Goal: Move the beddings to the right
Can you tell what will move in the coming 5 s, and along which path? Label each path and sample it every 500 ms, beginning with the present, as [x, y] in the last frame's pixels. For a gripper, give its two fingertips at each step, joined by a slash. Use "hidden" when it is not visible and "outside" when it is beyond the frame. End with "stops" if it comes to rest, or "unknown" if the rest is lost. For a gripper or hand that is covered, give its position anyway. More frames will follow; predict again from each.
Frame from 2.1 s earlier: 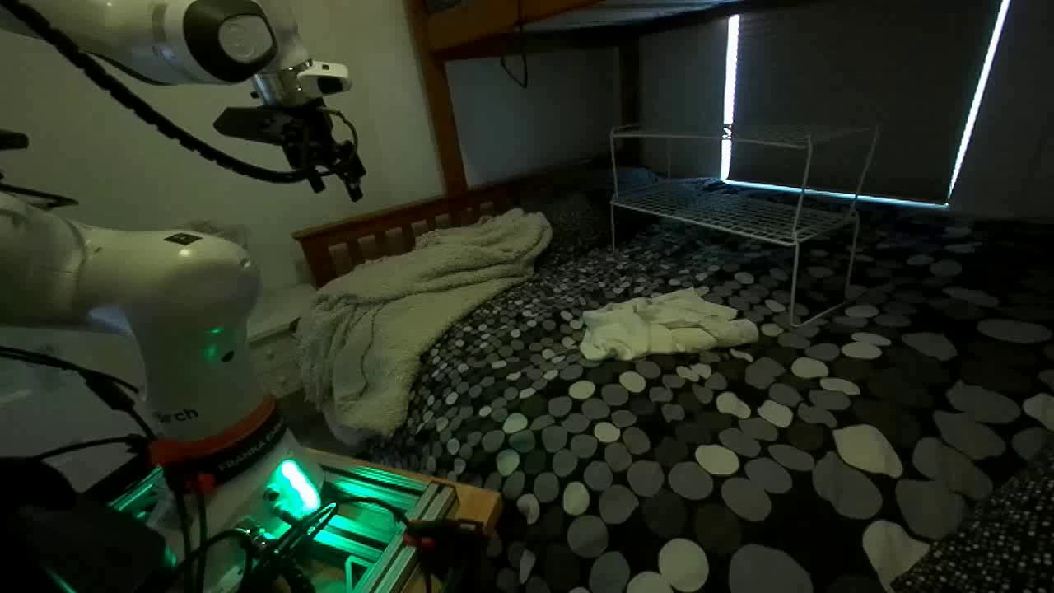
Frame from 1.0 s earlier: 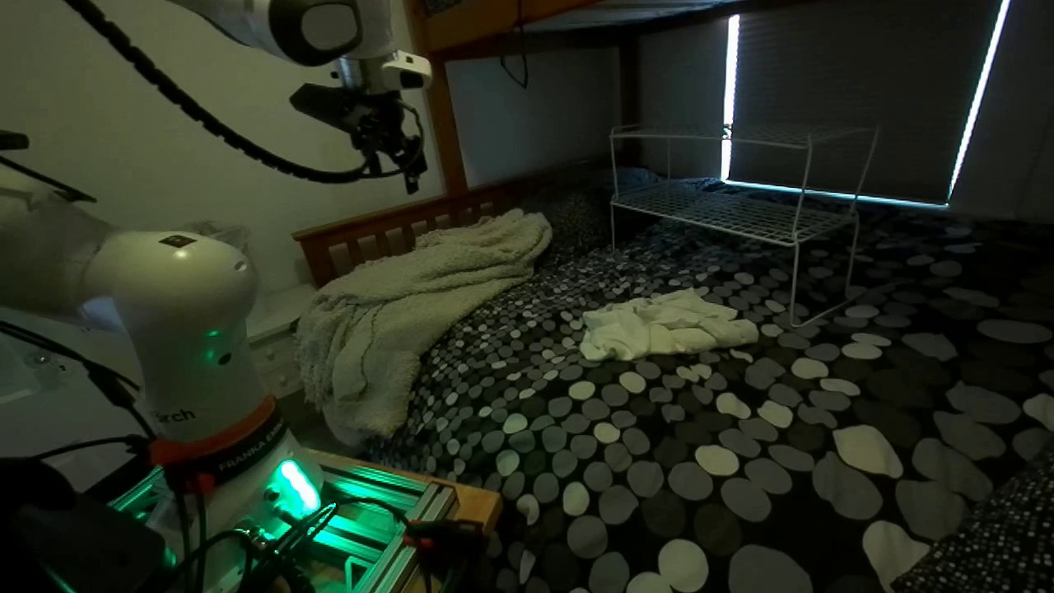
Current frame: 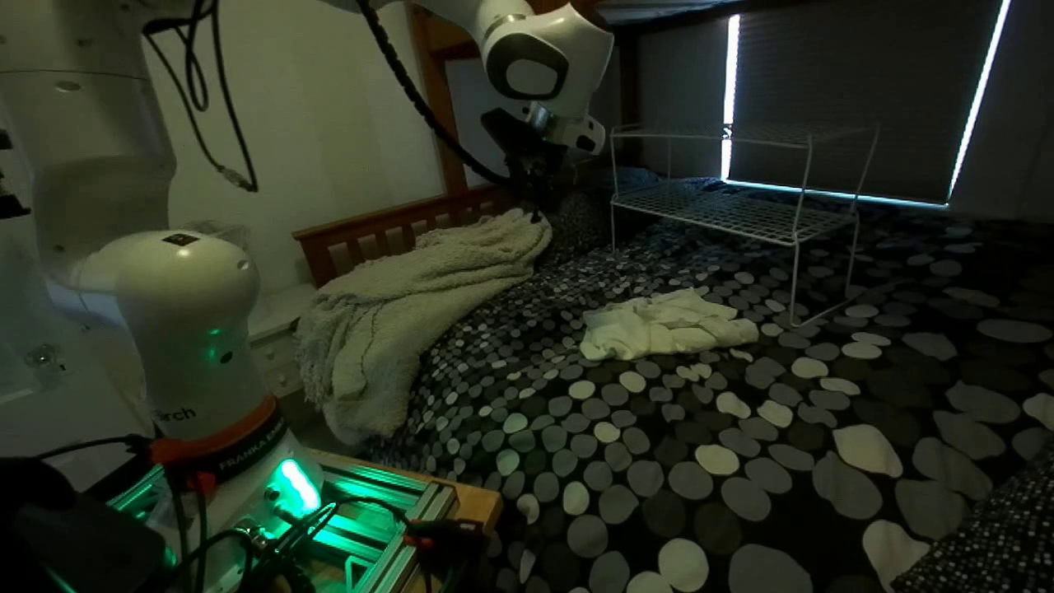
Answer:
crumpled white cloth: [665, 326] [665, 326] [665, 326] [665, 326] [665, 326] [666, 326] [668, 326] [670, 326] [693, 316] [716, 307] [761, 292]
gripper: [535, 224]/[511, 194] [636, 263]/[610, 239] [643, 258]/[617, 236] [654, 288]/[628, 271] [659, 316]/[632, 303] [656, 323]/[629, 310] [656, 343]/[629, 332] [650, 342]/[638, 337] [645, 338]/[642, 337] [674, 311]/[671, 310] [758, 270]/[754, 268]

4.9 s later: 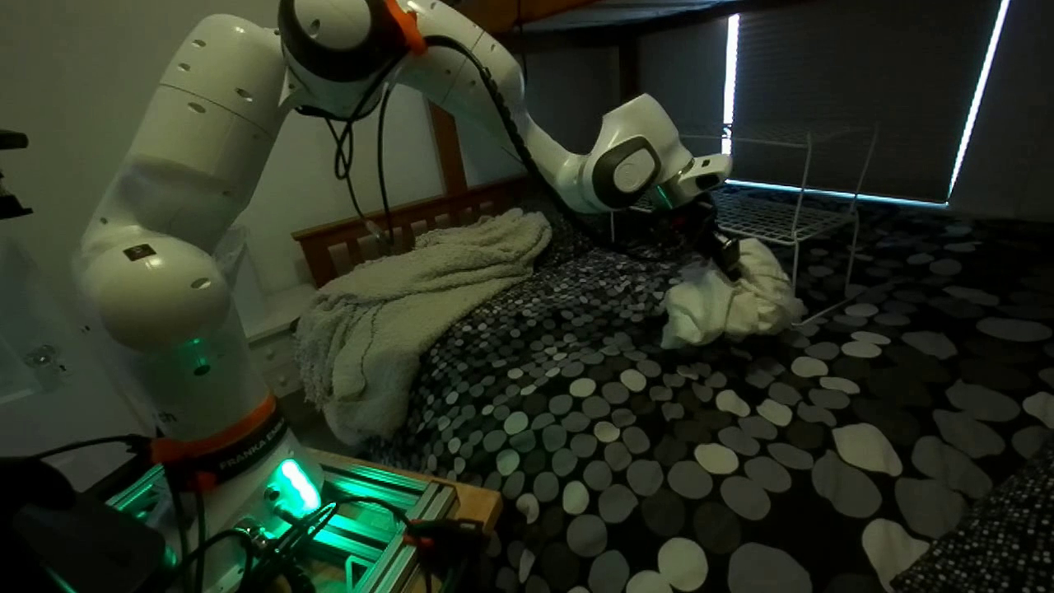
crumpled white cloth: [733, 300] [828, 287] [906, 306] [958, 318] [963, 310] [980, 322] [989, 365] [996, 401] [991, 415] [974, 414] [959, 425]
gripper: [734, 280]/[731, 278] [827, 254]/[823, 253] [912, 275]/[909, 274] [964, 291]/[961, 289] [969, 282]/[967, 281] [1004, 280]/[1006, 277] [1024, 334]/[1031, 331] [1045, 365]/[1052, 362] [1007, 370]/[1030, 358] [961, 338]/[961, 328] [973, 322]/[938, 322]

